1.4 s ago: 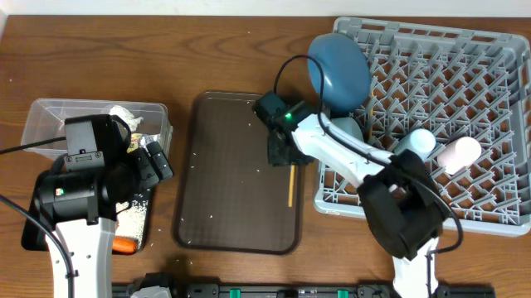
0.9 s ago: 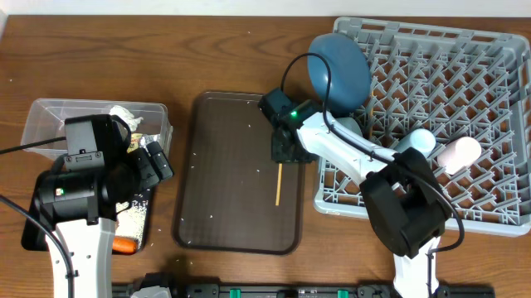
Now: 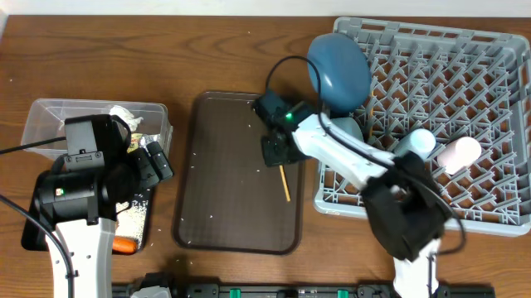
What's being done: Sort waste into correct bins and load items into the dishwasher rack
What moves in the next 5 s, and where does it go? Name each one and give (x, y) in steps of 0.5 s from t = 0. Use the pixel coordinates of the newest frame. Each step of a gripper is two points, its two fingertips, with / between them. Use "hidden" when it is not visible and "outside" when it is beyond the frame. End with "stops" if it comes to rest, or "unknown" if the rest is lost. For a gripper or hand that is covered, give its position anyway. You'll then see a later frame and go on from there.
wooden chopstick: (279, 151) (368, 96) (382, 110) (375, 121) stops
robot's left gripper: (125, 179)/(167, 160) (125, 179)/(167, 160) (125, 179)/(167, 160) (125, 179)/(167, 160) (125, 179)/(167, 160) (125, 179)/(167, 160) (125, 179)/(166, 160) (125, 179)/(166, 160) (125, 179)/(166, 160) (123, 179)/(165, 160) (111, 165)/(163, 158)
robot's right gripper: (278, 156)/(278, 156) (369, 93)/(369, 93) (388, 112)/(391, 112) (357, 108)/(397, 110) (378, 139)/(430, 127) (422, 147)/(484, 143) (399, 173)/(451, 171) (387, 170)/(434, 167) stops

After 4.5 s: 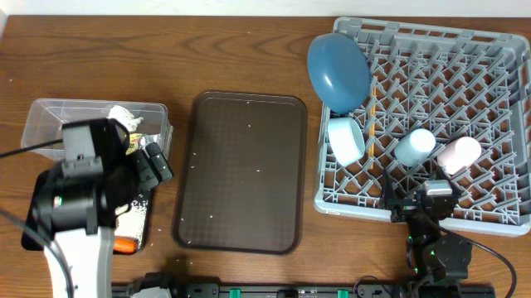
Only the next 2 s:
robot's left gripper: (123, 179)/(165, 160) (111, 165)/(163, 158) (127, 179)/(176, 177) (140, 175)/(184, 172) (140, 171)/(184, 167)

